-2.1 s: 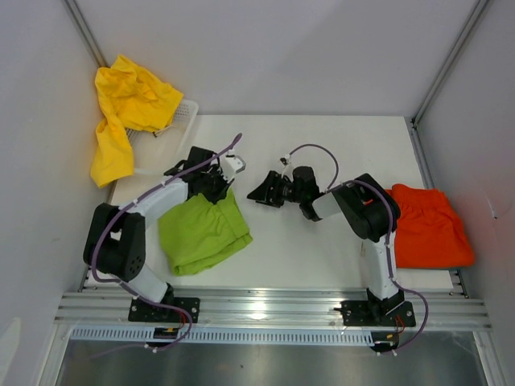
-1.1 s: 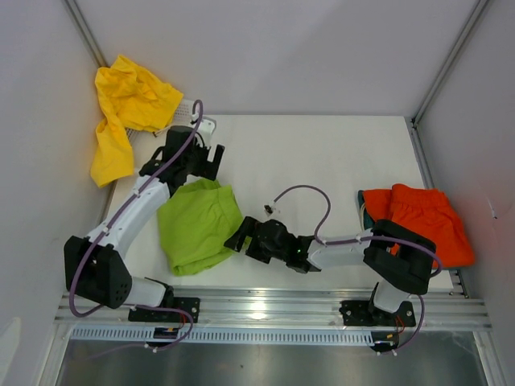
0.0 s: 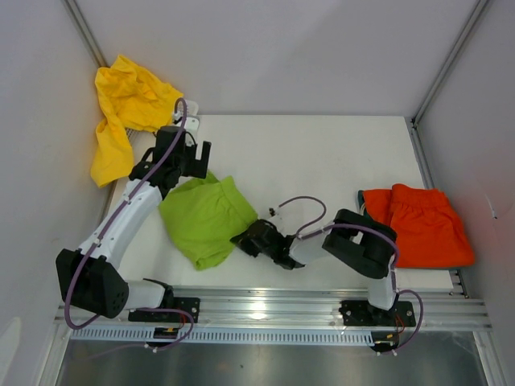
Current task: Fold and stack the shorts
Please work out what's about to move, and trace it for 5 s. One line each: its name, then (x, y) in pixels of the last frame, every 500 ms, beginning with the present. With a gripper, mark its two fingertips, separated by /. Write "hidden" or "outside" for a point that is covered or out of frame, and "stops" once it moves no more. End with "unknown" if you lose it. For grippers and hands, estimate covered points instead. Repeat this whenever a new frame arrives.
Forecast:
lime green shorts: (207, 219) (241, 204) (248, 201) (249, 201) (252, 200) (253, 203) (254, 206) (253, 206) (252, 207) (254, 207) (259, 206)
robot's left gripper: (173, 159)/(202, 165) (188, 165)/(215, 171) (204, 175)/(229, 177) (209, 190)/(232, 189) (209, 191)/(226, 188) (212, 223)/(230, 220) (201, 214)/(225, 208) (233, 210)/(251, 202) (241, 225)/(255, 214) (239, 225)/(251, 212) (222, 193)/(243, 183)
robot's right gripper: (233, 239)/(233, 239) (281, 205)/(297, 209) (281, 211)/(298, 216) (278, 218)/(287, 221) (285, 220)/(285, 220) (290, 202)/(290, 202) (287, 189)/(305, 194) (264, 192)/(273, 202) (263, 206)/(267, 221) (271, 204)/(276, 219) (261, 172)/(276, 180)

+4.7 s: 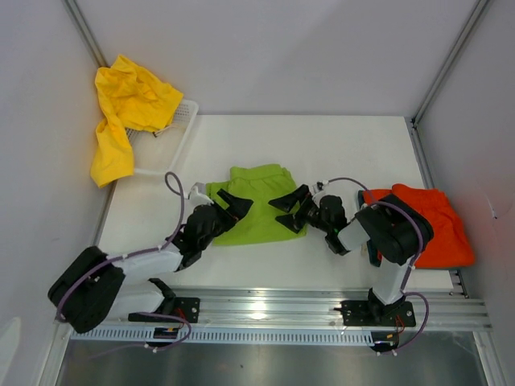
lime green shorts: (257, 206) (260, 206) (260, 206) (260, 205) (260, 205) (259, 204) (258, 204) (258, 205) (271, 205) (294, 201) (311, 191)
robot's left gripper: (236, 213)/(251, 200) (209, 203)/(231, 193) (204, 215)/(226, 208) (212, 213)/(233, 207) (216, 208)/(236, 203) (223, 208)/(233, 206) (226, 205)/(226, 205) (227, 205)/(227, 205) (236, 209)/(236, 209) (265, 195)/(265, 195) (273, 195)/(273, 195)
robot's right gripper: (269, 201)/(276, 215) (277, 171)/(295, 178) (299, 202)/(317, 209) (286, 199)/(303, 203) (282, 199)/(298, 202) (281, 200)/(296, 203) (284, 205)/(292, 206) (288, 209)/(289, 209) (303, 205)/(303, 205) (331, 199)/(331, 199) (340, 193)/(340, 193)

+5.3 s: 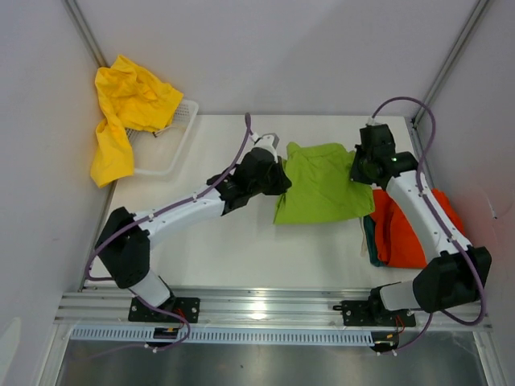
lime green shorts: (323, 184) (368, 195) (412, 207) (424, 216) (424, 223) (424, 228) (424, 228) (423, 228) (421, 229) stops
robot's left gripper: (290, 183)/(290, 183) (351, 195)/(351, 195) (387, 211)/(387, 211) (395, 218)/(395, 218) (390, 222)/(394, 223) (360, 228)/(386, 234) (351, 189)/(377, 191) (310, 187)/(335, 190) (298, 194)/(323, 198) stops
robot's right gripper: (356, 177)/(356, 177) (425, 181)/(425, 181) (463, 195)/(463, 195) (470, 209)/(470, 209) (468, 217)/(469, 218) (462, 196)/(481, 221) (436, 168)/(454, 192) (417, 176)/(417, 196) (397, 189)/(394, 207) (396, 194)/(391, 212) (421, 166)/(421, 184)

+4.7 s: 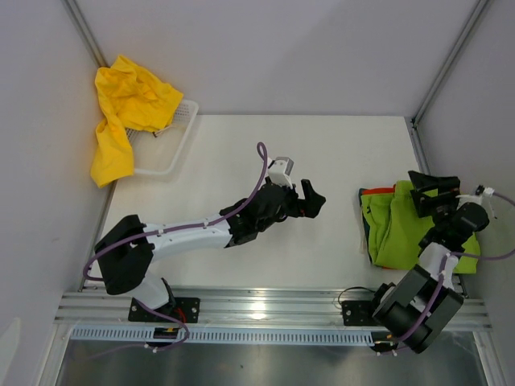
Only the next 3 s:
robot's left gripper: (299, 194)/(324, 198) (299, 193)/(324, 197) (301, 192)/(326, 196) (277, 182)/(304, 186) (216, 196)/(244, 198) (201, 216)/(228, 221) (201, 218)/(227, 224)
robot's right gripper: (411, 172)/(413, 189) (411, 175)/(407, 194) (403, 167)/(402, 186) (397, 141)/(410, 156) (334, 185)/(357, 187) (306, 226)/(328, 220) (303, 222)/(325, 216)

